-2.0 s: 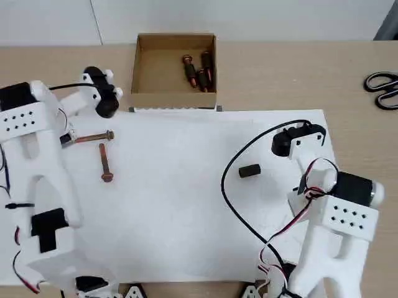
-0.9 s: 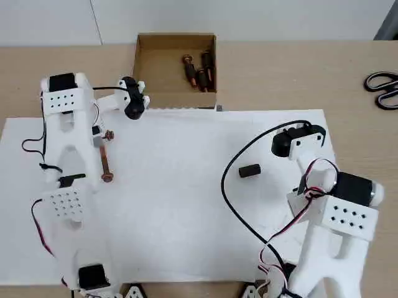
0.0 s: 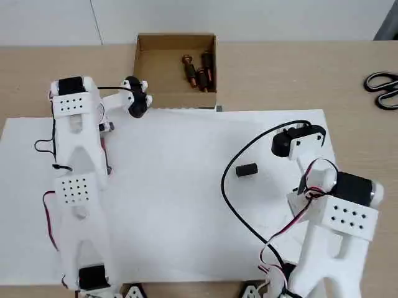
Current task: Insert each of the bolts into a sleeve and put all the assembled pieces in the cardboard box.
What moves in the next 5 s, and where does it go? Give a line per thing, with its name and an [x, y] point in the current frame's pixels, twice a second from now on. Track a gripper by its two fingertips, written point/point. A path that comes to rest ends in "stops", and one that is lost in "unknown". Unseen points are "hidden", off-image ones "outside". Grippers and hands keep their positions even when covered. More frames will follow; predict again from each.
copper bolt: [94, 131] [93, 121] [90, 112] [104, 121] [118, 139] [130, 155] [144, 160] [163, 163] [170, 167] [172, 169] [174, 175]
black sleeve: hidden hidden hidden [302, 124] [269, 145] [215, 179] [189, 191] [182, 194] [187, 190] stops
left gripper: [101, 126]/[102, 132] [100, 116]/[102, 122] [95, 105]/[100, 111] [104, 113]/[112, 117] [113, 130]/[123, 131] [117, 144]/[130, 142] [131, 149]/[144, 147] [150, 152]/[163, 150] [158, 155]/[171, 153] [159, 156]/[172, 155] [162, 162]/[175, 161]
right gripper: [290, 166]/[300, 161] [290, 166]/[300, 161] [289, 159]/[301, 155] [293, 143]/[305, 139] [263, 153]/[276, 148] [210, 185]/[222, 177] [185, 196]/[196, 187] [178, 200]/[190, 190] [183, 196]/[194, 186] stops

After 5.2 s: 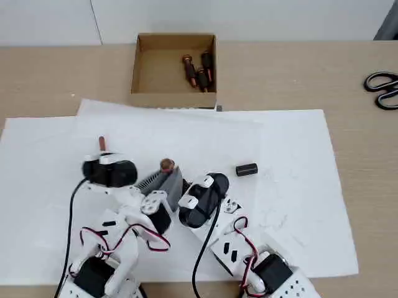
copper bolt: [178, 181] [182, 194] [186, 195] [194, 193] [212, 181] hidden hidden hidden hidden [183, 80] hidden
black sleeve: [188, 191] hidden hidden hidden [210, 179] hidden hidden hidden hidden [183, 79] hidden
left gripper: [165, 168]/[178, 166] [169, 179]/[182, 180] [163, 172]/[185, 177] [152, 166]/[178, 173] [128, 167]/[137, 169] [122, 168]/[132, 170] [118, 169]/[127, 170] [117, 169]/[126, 170] stops
right gripper: [183, 197]/[194, 187] [179, 199]/[190, 189] [181, 198]/[192, 188] [187, 194]/[198, 184] [202, 172]/[214, 163] [195, 115]/[206, 108] [186, 72]/[196, 66] [178, 78]/[191, 64] [175, 78]/[192, 58] [188, 89]/[201, 75] [216, 116]/[226, 99]

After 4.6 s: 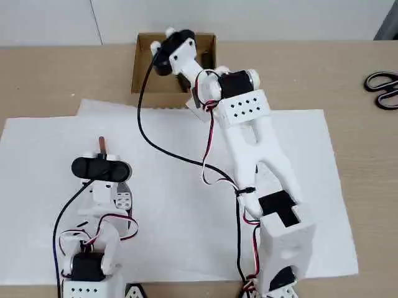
left gripper: [114, 168]/[124, 169] [114, 168]/[124, 169] [114, 168]/[124, 169] [114, 168]/[124, 169] [114, 168]/[124, 169] [114, 168]/[124, 169] [114, 168]/[124, 169] [114, 168]/[124, 169] [107, 163]/[124, 166] [87, 138]/[104, 142] [87, 142]/[106, 146]
right gripper: [192, 92]/[203, 79] [222, 122]/[231, 104] [228, 140]/[235, 119] [234, 158]/[238, 135] [238, 173]/[241, 149] [240, 179]/[240, 156] [243, 174]/[242, 160] [241, 155]/[242, 143] [243, 145]/[250, 135] [252, 158]/[262, 151] [264, 160]/[275, 154]

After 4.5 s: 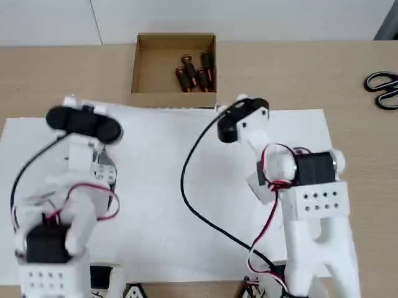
copper bolt: hidden hidden hidden [104, 155] [104, 151] [103, 146] [95, 145] [95, 160] [95, 170] [95, 178] [95, 184]
left gripper: [87, 138]/[104, 142] [87, 142]/[106, 146] [87, 146]/[107, 151] [88, 149]/[108, 153] [93, 147]/[108, 150] [98, 146]/[108, 146] [91, 147]/[100, 143] [94, 163]/[97, 156] [91, 163]/[99, 147] [86, 157]/[102, 132] [80, 149]/[105, 120]
right gripper: [252, 158]/[262, 151] [264, 160]/[275, 154] [276, 162]/[287, 157] [285, 163]/[297, 159] [285, 163]/[297, 159] [285, 163]/[297, 159] [285, 163]/[297, 159] [285, 163]/[297, 159] [284, 165]/[296, 161] [283, 168]/[295, 164] [282, 170]/[294, 166]

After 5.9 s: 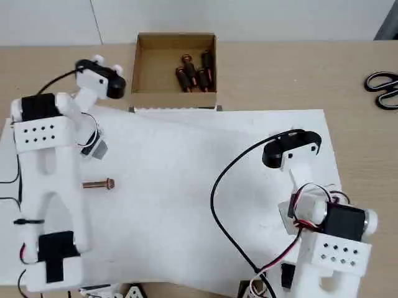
copper bolt: [95, 184] [94, 184] [94, 185] [93, 185] [93, 184] [96, 173] hidden [126, 154] [133, 160] [141, 168] [153, 173]
left gripper: [77, 143]/[102, 158] [85, 158]/[98, 177] [92, 171]/[96, 193] [97, 177]/[102, 197] [101, 178]/[103, 190] [103, 167]/[106, 175] [118, 146]/[122, 153] [125, 144]/[133, 148] [127, 150]/[138, 151] [129, 156]/[142, 155] [140, 160]/[153, 158]
right gripper: [282, 170]/[294, 166] [282, 170]/[294, 166] [280, 170]/[293, 165] [273, 167]/[285, 163] [273, 167]/[285, 163] [275, 160]/[287, 155] [280, 148]/[292, 143] [289, 165]/[302, 161] [259, 178]/[272, 172] [220, 188]/[232, 179] [201, 196]/[213, 187]

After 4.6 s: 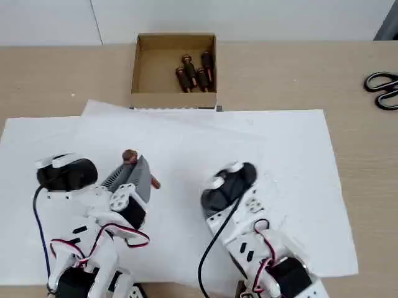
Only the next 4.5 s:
copper bolt: [143, 169] [156, 174] [169, 178] [172, 182] [172, 182] [179, 190] [186, 198] [192, 205] [194, 206] [205, 195]
black sleeve: hidden hidden hidden hidden hidden hidden hidden hidden [191, 203] [203, 193]
left gripper: [129, 158]/[142, 156] [143, 161]/[156, 159] [156, 164]/[170, 162] [160, 167]/[173, 165] [160, 167]/[173, 165] [166, 175]/[179, 176] [172, 183]/[184, 186] [174, 188]/[190, 196] [165, 181]/[180, 187] [141, 175]/[148, 177]
right gripper: [212, 190]/[224, 181] [198, 198]/[210, 188] [185, 206]/[197, 196] [183, 207]/[195, 197] [183, 206]/[195, 196] [184, 207]/[195, 197] [184, 207]/[196, 198] [185, 208]/[197, 198] [186, 208]/[197, 198] [197, 197]/[209, 188]

